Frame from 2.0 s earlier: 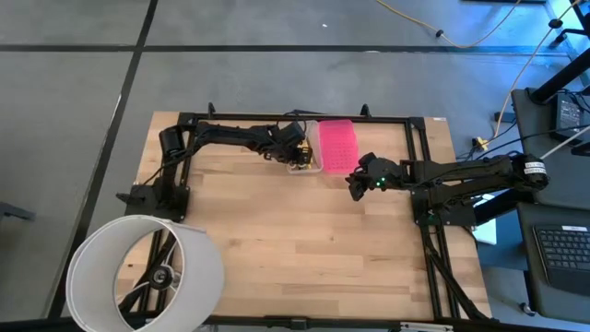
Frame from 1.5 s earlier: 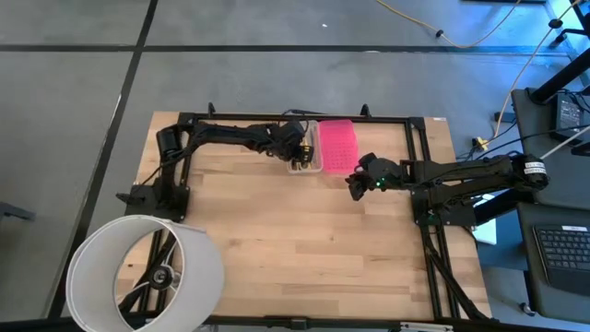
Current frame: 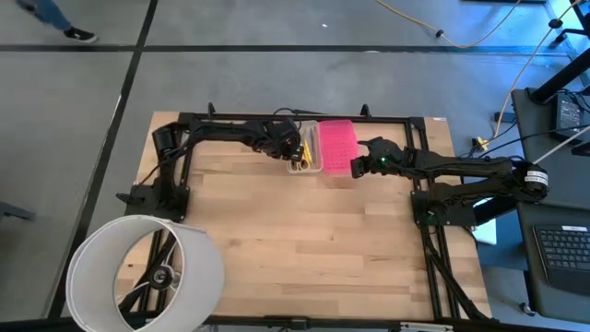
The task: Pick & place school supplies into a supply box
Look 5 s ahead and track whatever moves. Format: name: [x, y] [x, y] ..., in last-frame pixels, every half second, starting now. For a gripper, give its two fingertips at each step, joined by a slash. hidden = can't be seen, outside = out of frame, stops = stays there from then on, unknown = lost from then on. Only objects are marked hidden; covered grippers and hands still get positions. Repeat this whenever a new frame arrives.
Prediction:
clear supply box with pink lid: [322, 147] [322, 148] [324, 170] [327, 175] [327, 176] [326, 175] [324, 172] [323, 171] stops
scissors with pale handles: [301, 157] [301, 157] [299, 163] [301, 170] stops
yellow pen: [306, 151] [307, 152] [308, 162] [312, 168] stops
robot's left gripper: [284, 154]/[288, 155] [286, 154]/[288, 155] [287, 155]/[287, 155] [290, 164]/[290, 164] stops
robot's right gripper: [351, 161]/[356, 160] [360, 162]/[365, 161] [370, 165]/[371, 165] [374, 180]/[374, 180] [364, 187]/[364, 187] [360, 182]/[360, 182] [353, 183]/[353, 183] [347, 182]/[347, 182] [347, 182]/[347, 182] [346, 176]/[346, 176] [345, 173]/[345, 173]

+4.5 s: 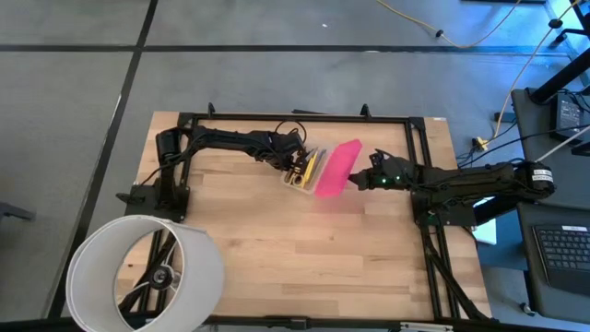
clear supply box with pink lid: [321, 170] [320, 169] [318, 168] [313, 166] stops
robot's left gripper: [288, 166]/[288, 166] [288, 166]/[288, 166] [288, 166]/[288, 166] [288, 166]/[288, 166] [289, 164]/[289, 164] [288, 163]/[292, 165] [289, 158]/[295, 161] [286, 153]/[292, 156] [273, 142]/[280, 145] [263, 151]/[270, 154] [272, 155]/[278, 157]
robot's right gripper: [346, 176]/[346, 176] [345, 173]/[345, 173] [344, 169]/[344, 169] [334, 166]/[334, 166] [328, 166]/[328, 166] [328, 167]/[328, 167] [328, 167]/[328, 167] [328, 167]/[328, 167] [328, 167]/[328, 167] [328, 162]/[328, 162] [328, 162]/[328, 162]

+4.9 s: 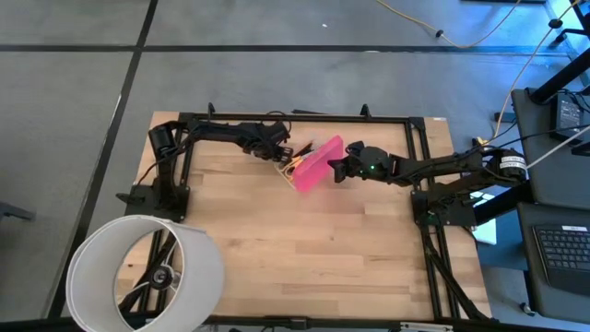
clear supply box with pink lid: [309, 164] [313, 166] [320, 170] [318, 173] [316, 173] [316, 173] [322, 183] [326, 196] stops
robot's left gripper: [271, 155]/[278, 157] [277, 167]/[284, 169] [286, 188]/[293, 190] [280, 191]/[287, 194] [280, 166]/[286, 169] [279, 167]/[286, 170] [280, 168]/[286, 171] [280, 168]/[286, 172] [280, 166]/[286, 170] [289, 164]/[290, 172] [266, 170]/[267, 178]
robot's right gripper: [328, 162]/[328, 162] [328, 162]/[328, 162] [328, 165]/[328, 165] [326, 169]/[326, 169] [321, 170]/[321, 170] [316, 174]/[316, 174] [322, 184]/[322, 184] [328, 201]/[328, 201] [324, 199]/[324, 199] [353, 192]/[353, 191] [367, 191]/[367, 189]

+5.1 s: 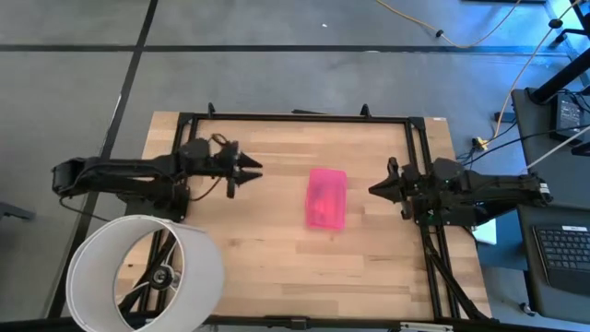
robot's left gripper: [263, 168]/[263, 175] [243, 158]/[243, 164] [231, 155]/[231, 161] stops

